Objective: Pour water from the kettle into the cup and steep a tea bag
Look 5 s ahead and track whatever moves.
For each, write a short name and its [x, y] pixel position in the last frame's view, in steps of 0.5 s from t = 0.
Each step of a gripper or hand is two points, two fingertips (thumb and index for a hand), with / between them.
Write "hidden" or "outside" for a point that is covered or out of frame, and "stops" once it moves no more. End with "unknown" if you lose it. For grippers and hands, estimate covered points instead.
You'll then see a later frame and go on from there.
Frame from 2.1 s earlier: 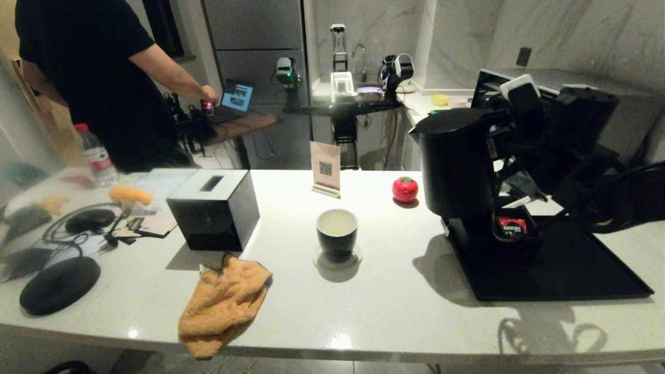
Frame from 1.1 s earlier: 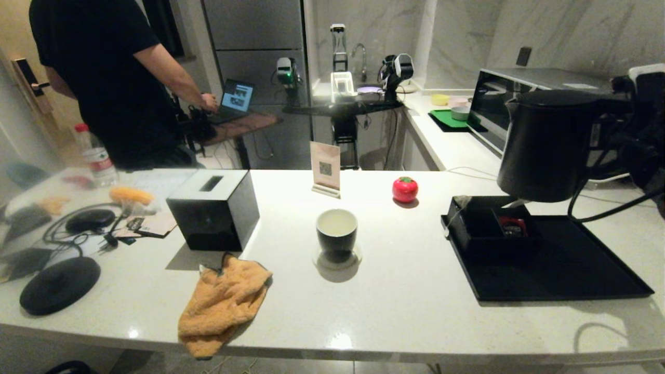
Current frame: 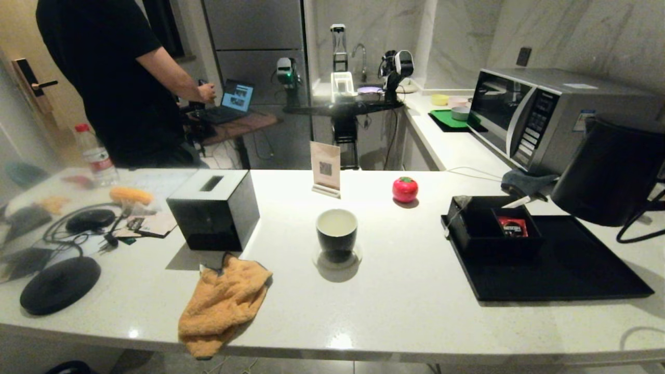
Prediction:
black electric kettle: [615, 172] [605, 183] [600, 198] [597, 212] [596, 217] [595, 219] [593, 219] [592, 217] [590, 215] stops
human hand on the right: [209, 90]/[214, 97] [213, 57]/[220, 63] [232, 56]/[238, 65] [250, 61]/[255, 69] [260, 68]/[265, 74] [266, 72]/[270, 78] [266, 72]/[270, 78] [263, 72]/[267, 78] [259, 75]/[262, 81] [254, 78]/[258, 85] [259, 84]/[262, 91]
robot's right gripper: outside outside [655, 173]/outside [648, 188]/[664, 192] [648, 195]/[663, 198] [640, 204]/[656, 207] [636, 208]/[651, 211] [628, 209]/[648, 213] [614, 207]/[660, 216] [615, 203]/outside [626, 213]/outside

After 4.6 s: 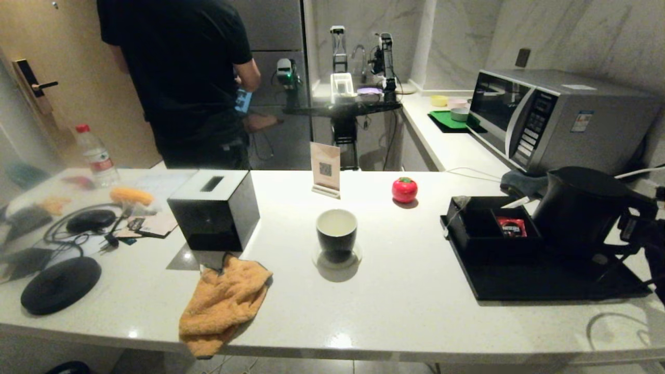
human hand on the right: [253, 79]/[257, 85] [260, 86]/[263, 92] [267, 92]/[270, 100] [270, 95]/[272, 102] [271, 95]/[273, 102] [266, 91]/[269, 98] [254, 88]/[257, 95] [242, 85]/[245, 92] [241, 75]/[246, 83] [243, 79]/[247, 87] [245, 84]/[249, 90]
robot's right gripper: [615, 206]/outside [630, 215]/outside [660, 228]/outside outside outside [634, 323]/[636, 323] [597, 283]/[598, 283] [577, 228]/[578, 227] [568, 193]/[569, 193] [547, 176]/[548, 176] [519, 177]/[520, 176]

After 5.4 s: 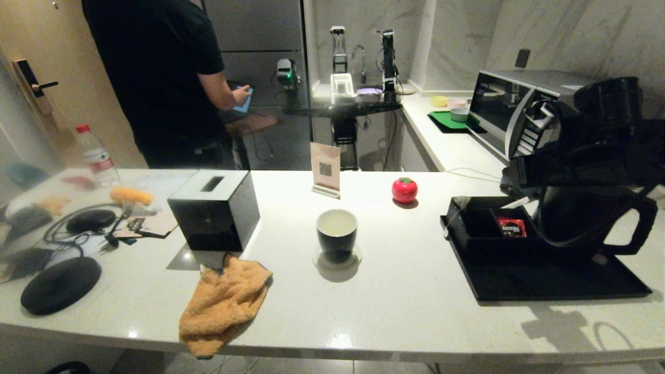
human hand on the right: [247, 87]/[251, 92] [248, 89]/[251, 94] [248, 89]/[251, 95] [248, 89]/[251, 95] [248, 90]/[251, 95] [248, 90]/[251, 96] [245, 88]/[249, 93] [238, 82]/[243, 88] [234, 79]/[238, 87] stops
robot's right gripper: [498, 167]/[499, 167] [466, 171]/[471, 171] [455, 182]/[482, 177] [450, 186]/[488, 181] [445, 194]/[486, 191] [442, 196]/[484, 193] stops

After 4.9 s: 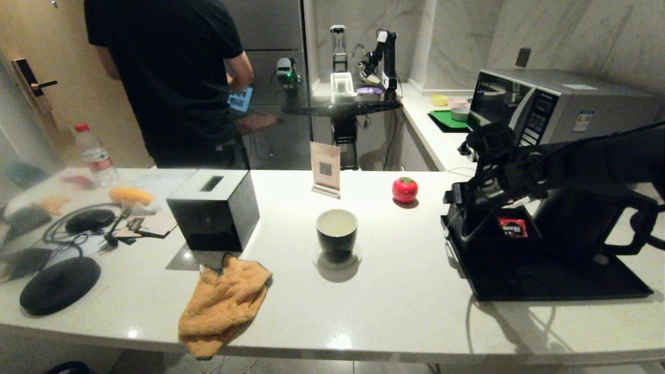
tea bag with green tag: hidden hidden hidden hidden hidden [464, 212] hidden [441, 112] [426, 107] [409, 101] [395, 99]
robot's right gripper: [439, 197]/[482, 193] [441, 197]/[482, 194] [455, 197]/[465, 196] [459, 196]/[460, 196] [463, 188]/[464, 188] [470, 172]/[471, 172] [463, 147]/[464, 147] [445, 115]/[446, 115] [431, 101]/[433, 101] [414, 97]/[415, 97] [391, 97]/[392, 97]

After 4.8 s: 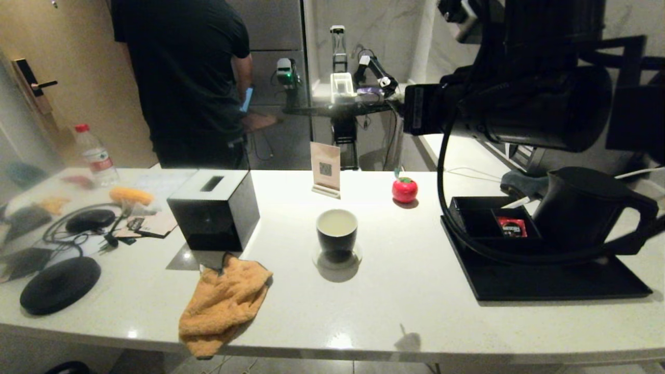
tea bag with green tag: [398, 98] [389, 102] [386, 101] [391, 96] [386, 80] [361, 83] [347, 87] [338, 90] [321, 93] [299, 95] [284, 100]
human hand on the right: [240, 91]/[243, 100] [236, 88]/[239, 96] [231, 84]/[235, 91] [225, 78]/[229, 85] [223, 83]/[229, 90] [232, 92]/[236, 99] [235, 94]/[239, 101] [235, 93]/[239, 100] [236, 94]/[240, 101] stops
robot's left gripper: outside outside outside [29, 372]/[31, 373] [78, 284]/[80, 285] [202, 225]/[203, 226] [275, 192]/[290, 200] [289, 187]/[324, 207] [294, 175]/[337, 193] [298, 172]/[343, 188] [300, 166]/[346, 181]
robot's right gripper: [398, 99]/[400, 99] [384, 100]/[385, 100] [384, 99]/[385, 99] [386, 96]/[387, 96] [384, 79]/[386, 79] [358, 81]/[360, 81] [351, 81]/[353, 81] [346, 82]/[347, 82] [324, 92]/[326, 91] [298, 92]/[300, 92] [282, 99]/[284, 99]

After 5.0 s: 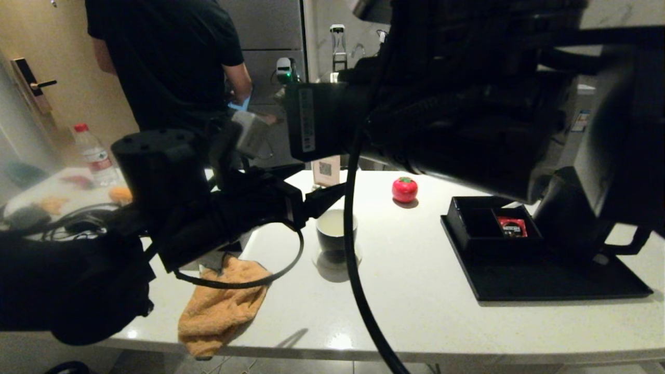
tea bag with green tag: [284, 100] [280, 105] [282, 109] [284, 114] [285, 117] [282, 119] [283, 117] [290, 117] [312, 146] [322, 161] [298, 213]
human hand on the right: [239, 97]/[242, 104] [239, 95]/[242, 102] [239, 91]/[242, 98] [239, 87]/[242, 94] [243, 88]/[246, 95] [248, 91]/[251, 98] [253, 92]/[257, 100] [253, 92]/[257, 100] [248, 86]/[251, 93] [235, 82]/[240, 89] [236, 69]/[240, 77]
robot's left gripper: [300, 166]/[346, 181] [302, 168]/[348, 182] [304, 167]/[350, 182] [306, 168]/[351, 183] [307, 168]/[352, 181] [309, 171]/[346, 181] [325, 175]/[327, 175] [323, 173]/[325, 174] stops
robot's right gripper: [282, 99]/[284, 99] [281, 104]/[283, 104] [282, 116]/[284, 115] [282, 117]/[284, 117] [282, 120]/[284, 120] [281, 124]/[283, 123] [282, 121]/[285, 121] [289, 123]/[291, 123] [302, 145]/[304, 144] [318, 168]/[320, 167] [307, 170]/[331, 165]

